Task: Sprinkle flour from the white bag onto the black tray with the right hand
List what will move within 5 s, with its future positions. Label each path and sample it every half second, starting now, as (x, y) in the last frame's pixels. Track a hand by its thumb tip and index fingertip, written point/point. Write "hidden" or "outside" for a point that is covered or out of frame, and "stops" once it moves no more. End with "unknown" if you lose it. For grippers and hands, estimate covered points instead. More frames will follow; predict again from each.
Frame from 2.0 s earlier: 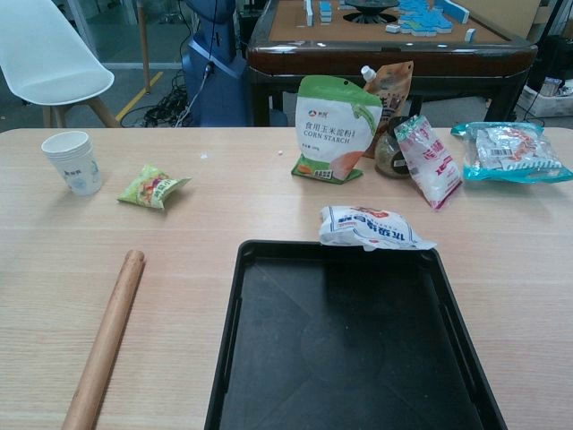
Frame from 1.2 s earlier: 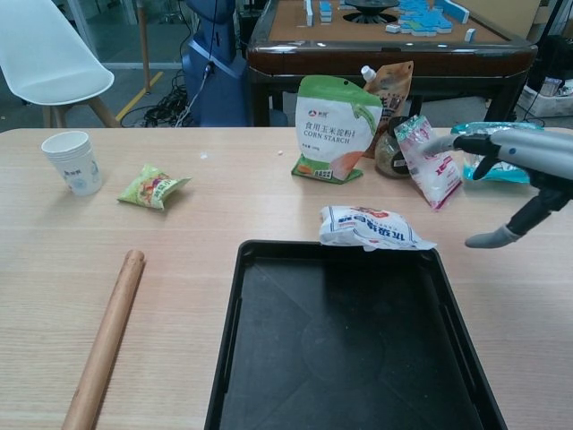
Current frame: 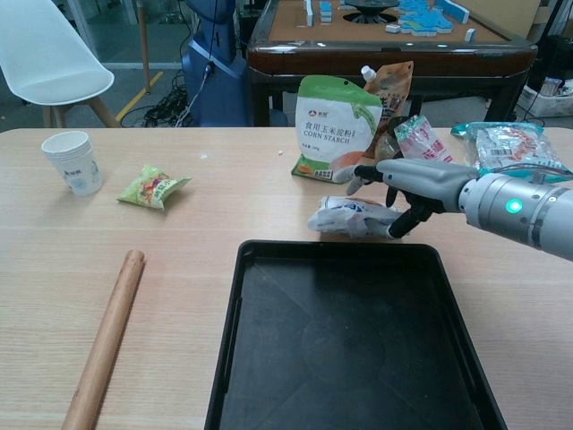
white flour bag: (360, 218) (382, 188) (408, 189) (419, 201) (421, 201) (421, 201) (419, 201) (413, 197) (408, 171) (405, 149) (400, 166)
five-fingered robot hand: (372, 232)/(334, 178) (390, 176)/(381, 152) (413, 159)/(399, 144) (425, 190)/(408, 157) (443, 214)/(423, 157) (454, 230)/(433, 163) (442, 240)/(431, 182) (418, 239)/(419, 194) (413, 205)/(413, 166) (420, 175)/(405, 136) (427, 172)/(383, 153)

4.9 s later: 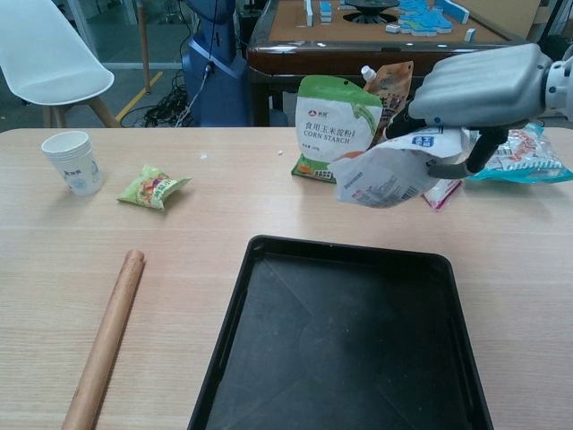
white flour bag: (401, 161) (396, 184) (381, 194) (387, 208) (392, 220) (391, 198) (396, 211) (400, 190) (408, 189) (403, 192) (400, 179)
five-fingered robot hand: (429, 171)/(387, 149) (421, 175)/(369, 170) (405, 181)/(356, 182) (411, 193)/(364, 195) (415, 206)/(370, 208) (416, 186)/(369, 188) (422, 199)/(375, 201) (424, 179)/(375, 181) (432, 174)/(384, 181) (428, 181)/(380, 183) (425, 186)/(384, 166)

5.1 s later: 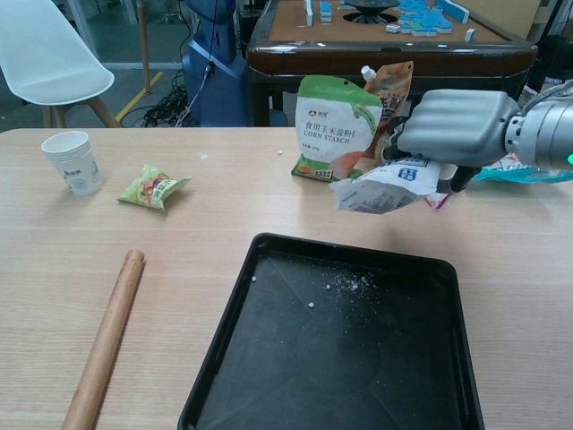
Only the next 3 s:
white flour bag: (400, 176) (391, 163) (397, 166) (392, 184) (399, 217) (399, 227) (397, 242)
five-fingered robot hand: (425, 186)/(385, 161) (402, 193)/(392, 154) (396, 200)/(403, 161) (391, 212)/(395, 172) (396, 224)/(389, 181) (430, 183)/(414, 156) (500, 133)/(482, 107)

